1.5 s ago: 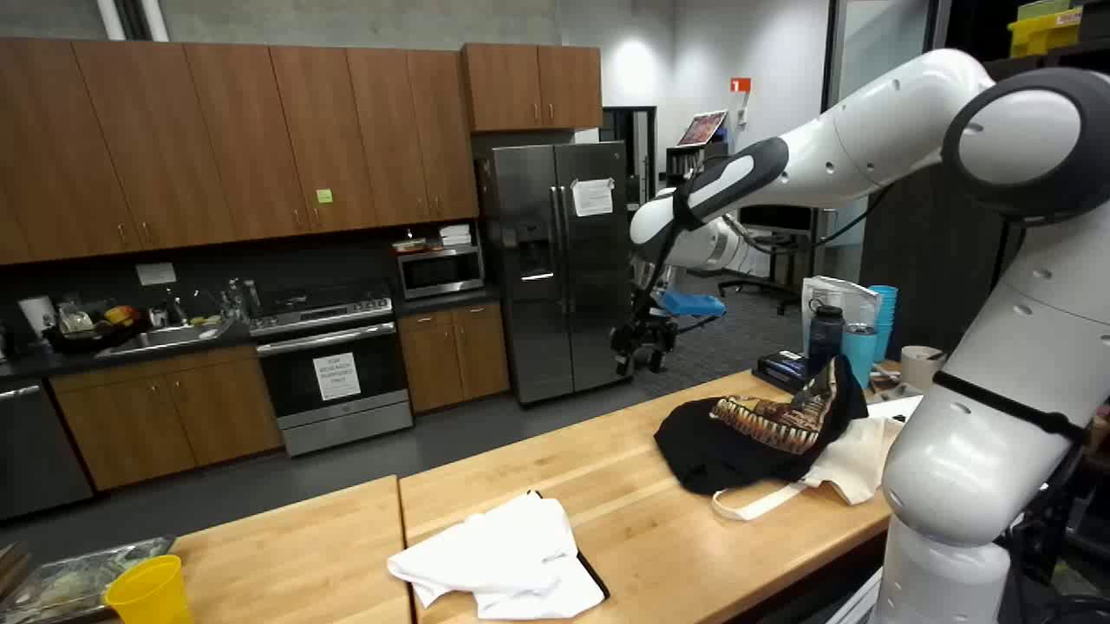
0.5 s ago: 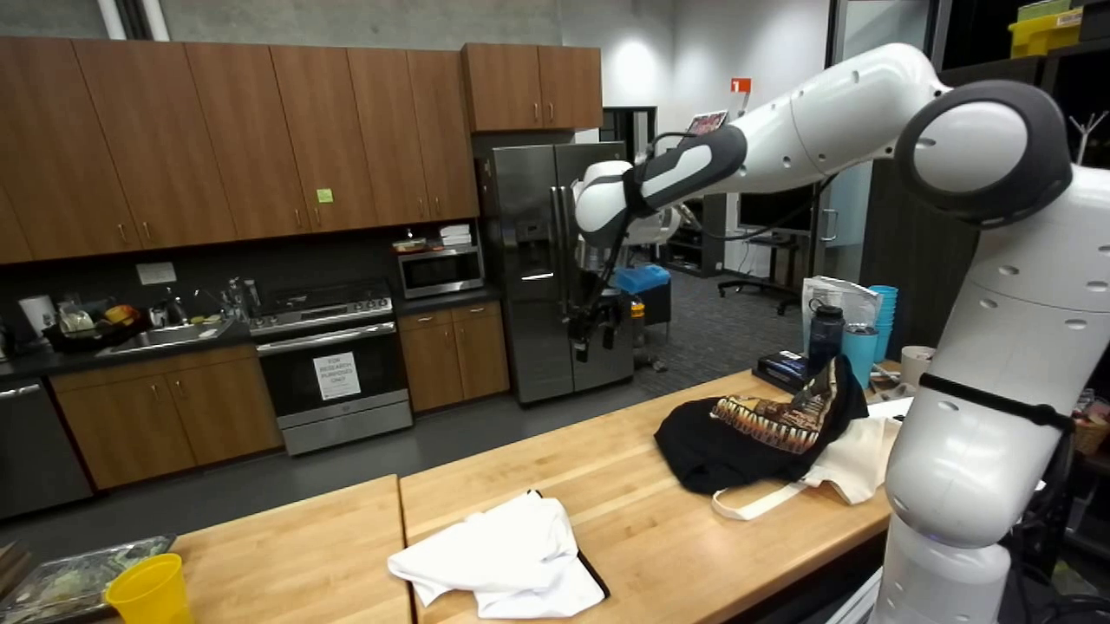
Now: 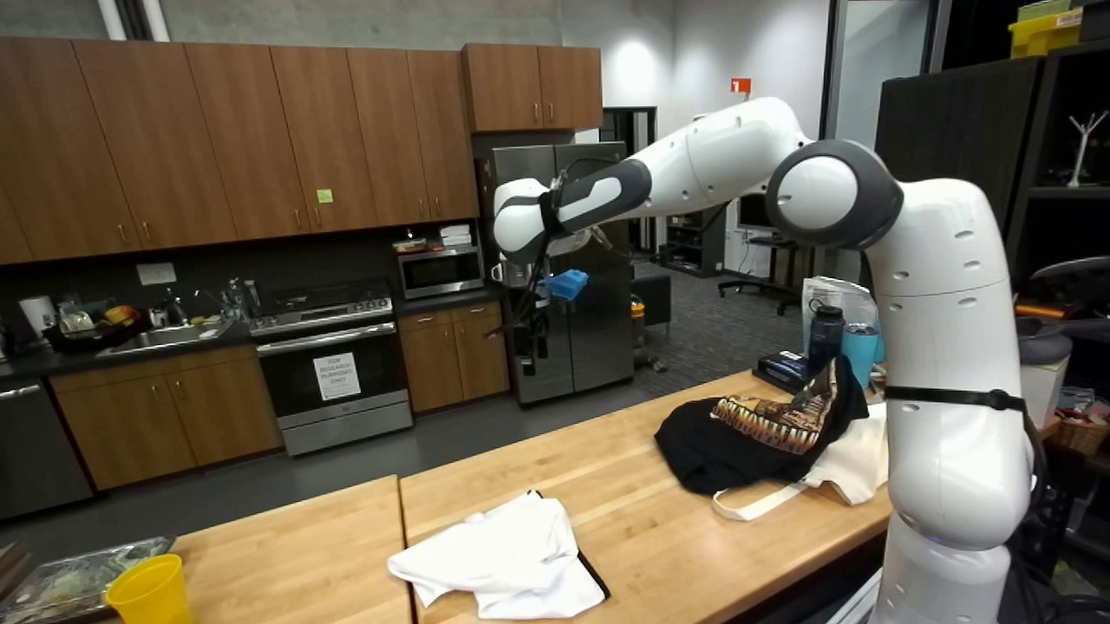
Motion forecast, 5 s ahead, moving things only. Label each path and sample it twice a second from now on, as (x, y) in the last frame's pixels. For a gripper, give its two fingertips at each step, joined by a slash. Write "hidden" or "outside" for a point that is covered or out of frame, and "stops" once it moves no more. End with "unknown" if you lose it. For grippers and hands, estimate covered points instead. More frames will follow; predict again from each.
gripper: (543, 359)/(531, 375) (517, 390)/(516, 400) (522, 380)/(526, 386) (515, 399)/(512, 410) (554, 454)/(553, 474) (592, 475)/(595, 502) (556, 479)/(541, 508) (496, 510)/(477, 542) (515, 530)/(501, 565) (516, 535)/(503, 570) (515, 549)/(503, 586)

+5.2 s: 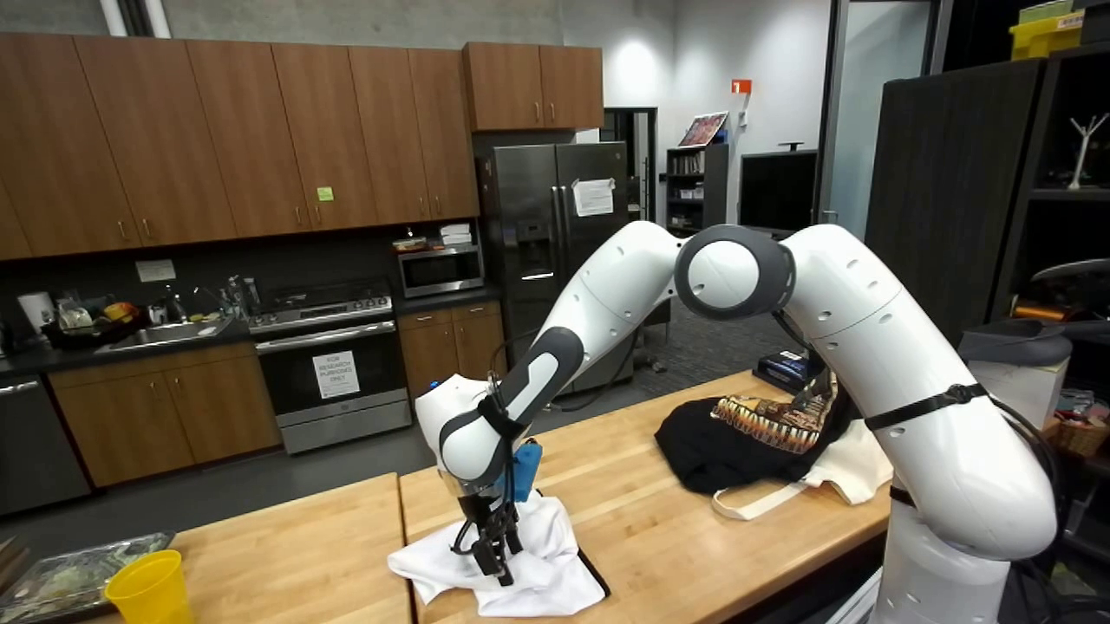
white cloth: (505, 560) (502, 546) (499, 533) (497, 519) (509, 503) (521, 486) (557, 444) (598, 398) (668, 357) (675, 356) (681, 363)
gripper: (517, 553)/(508, 582) (510, 539)/(508, 545) (495, 505)/(495, 506) (482, 404)/(482, 405) (503, 307)/(503, 308) (506, 314)/(505, 315) (557, 273)/(556, 273) (652, 193)/(652, 193) (710, 156)/(709, 157) (708, 160)/(707, 160) (722, 167)/(721, 168)

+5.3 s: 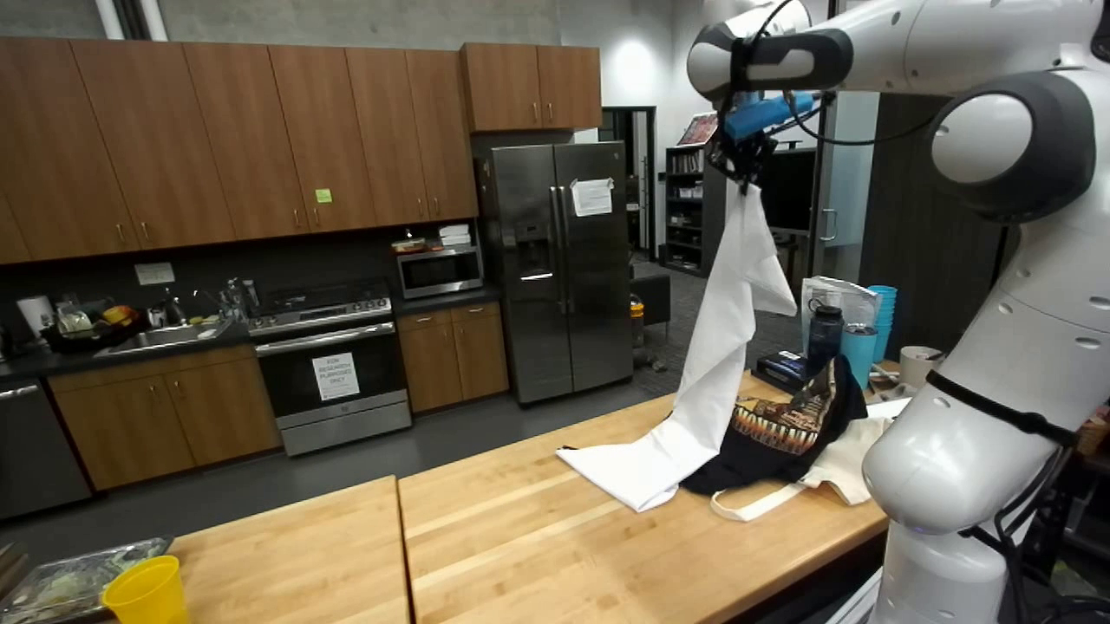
white cloth: (692, 374) (689, 409) (703, 421) (731, 410) (728, 411) (726, 414) (720, 417) (687, 437) stops
gripper: (748, 194)/(747, 194) (731, 278)/(730, 278) (784, 309)/(784, 310) (838, 286)/(838, 286) (806, 294)/(802, 296) (806, 292)/(794, 297) (792, 282)/(771, 292) (781, 282)/(751, 295) (766, 325)/(736, 345) (792, 315)/(762, 335) (811, 330)/(775, 346)

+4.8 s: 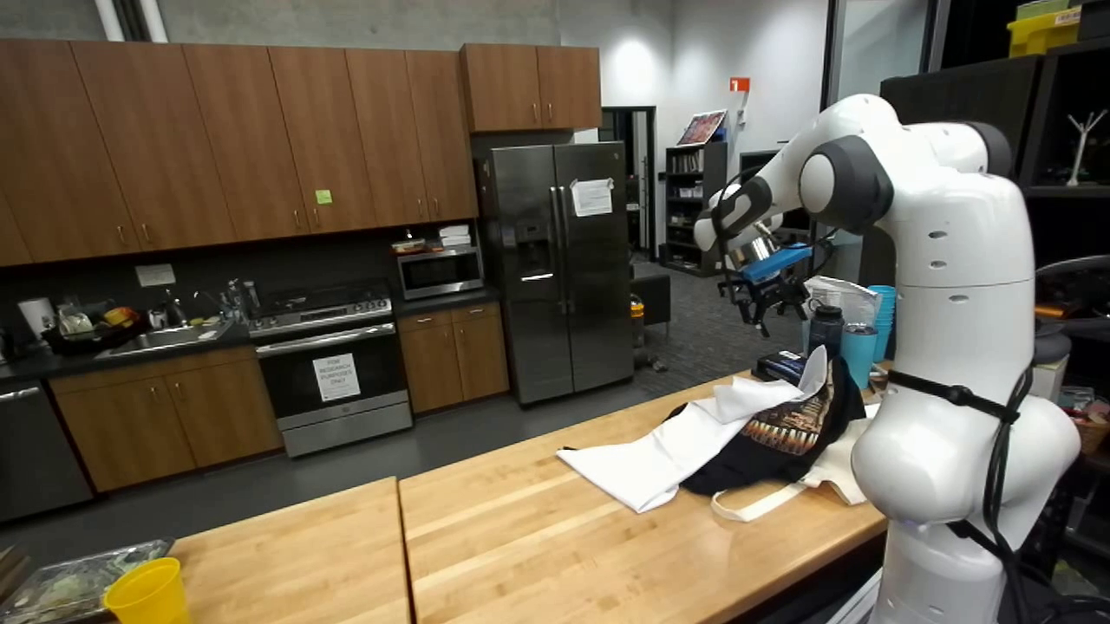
gripper: (805, 322)/(770, 338) (805, 337)/(771, 354) (786, 351)/(748, 362) (747, 383)/(708, 390) (756, 385)/(720, 395) (785, 361)/(769, 366) (807, 343)/(806, 344) (814, 340)/(804, 343) (814, 340)/(804, 343) (814, 340)/(804, 343) (824, 340)/(801, 348)

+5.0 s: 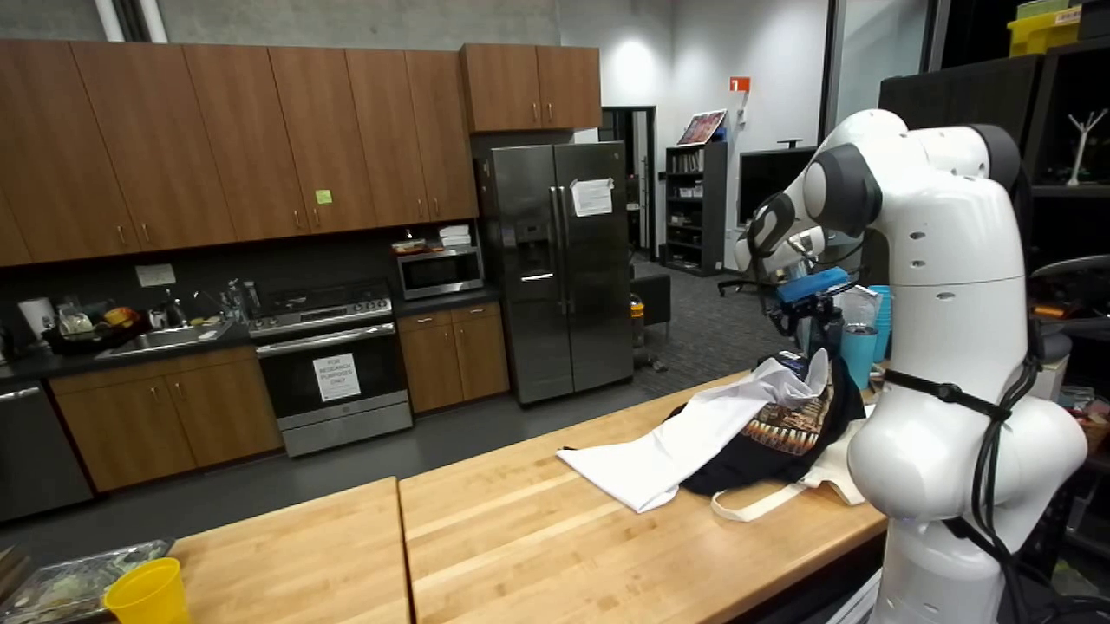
gripper: (824, 340)/(801, 348) (903, 322)/(863, 337) (892, 371)/(847, 378) (886, 402)/(838, 406) (889, 357)/(843, 363) (905, 370)/(857, 363) (889, 368)/(846, 353) (878, 369)/(838, 352) (869, 387)/(837, 374) (853, 383)/(845, 380) (842, 380)/(840, 379)

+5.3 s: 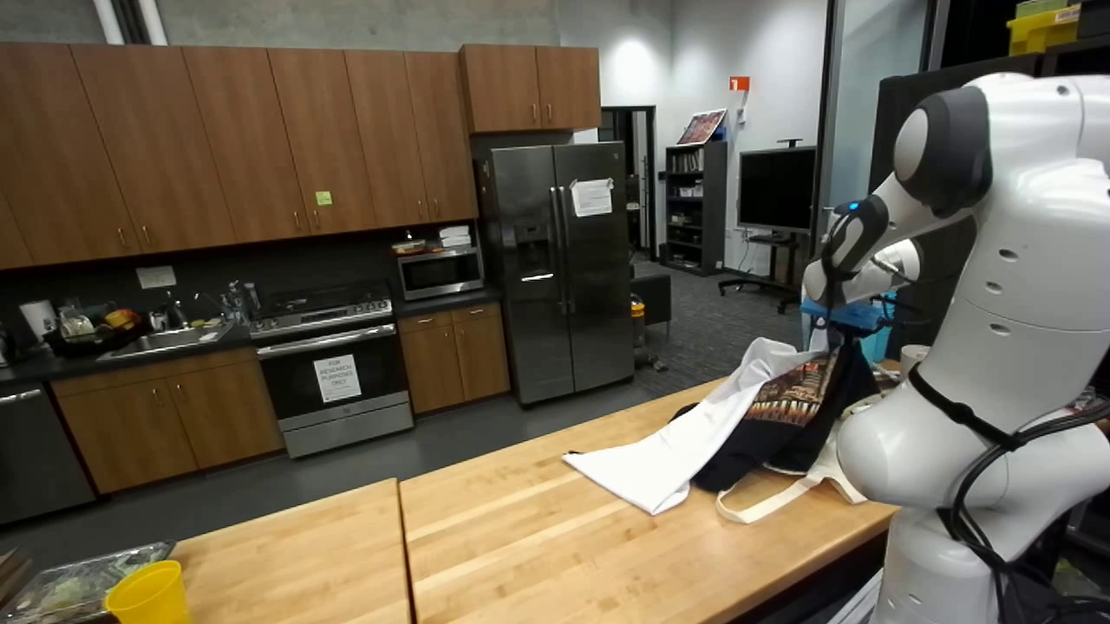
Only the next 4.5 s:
white cloth: (696, 428) (718, 424) (741, 419) (763, 414) (778, 407) stops
black printed t-shirt: (789, 416) (814, 373) (839, 329) (830, 313) (718, 392) (694, 427) (688, 437) (687, 442) (685, 442) (670, 444)
gripper: (852, 344)/(849, 344) (894, 258)/(891, 258) (917, 169)/(914, 170) (812, 179)/(809, 179) (708, 295)/(706, 295) (669, 342)/(667, 342) (645, 373)/(644, 373) (642, 384)/(641, 385) (650, 383)/(649, 384) (600, 374)/(599, 375)

